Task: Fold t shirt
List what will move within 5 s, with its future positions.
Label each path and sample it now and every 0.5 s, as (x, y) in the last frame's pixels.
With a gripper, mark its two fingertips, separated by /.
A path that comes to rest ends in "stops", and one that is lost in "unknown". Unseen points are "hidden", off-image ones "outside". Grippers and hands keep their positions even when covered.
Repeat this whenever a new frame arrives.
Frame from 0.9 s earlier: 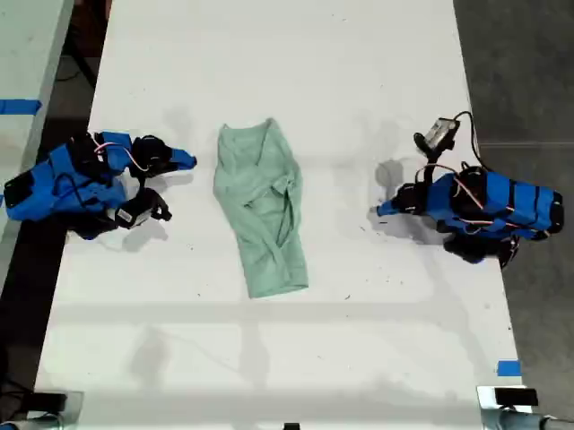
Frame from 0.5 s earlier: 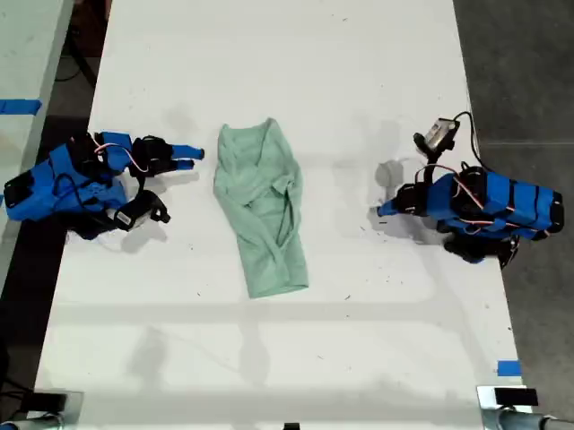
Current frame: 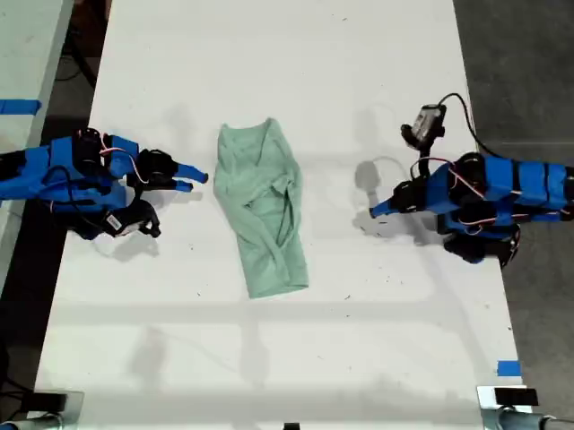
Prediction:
green t-shirt: (263, 208) (263, 208) (264, 210) (264, 211) (272, 247) (260, 257) (259, 258) (261, 256) (263, 253) (264, 253) (265, 230)
left gripper: (207, 178)/(192, 187) (252, 251)/(222, 252) (274, 288)/(248, 284) (254, 284)/(249, 285) (238, 315)/(233, 315) (239, 285)/(234, 282) (237, 294)/(231, 288) (238, 318)/(226, 308) (240, 343)/(220, 328) (227, 341)/(220, 337) (249, 238)/(246, 240)
right gripper: (370, 212)/(373, 215) (303, 267)/(308, 268) (286, 274)/(295, 266) (300, 261)/(303, 263) (305, 310)/(309, 313) (283, 299)/(288, 300) (258, 359)/(279, 335) (268, 341)/(282, 328) (279, 323)/(285, 320) (285, 328)/(289, 328) (277, 242)/(280, 245)

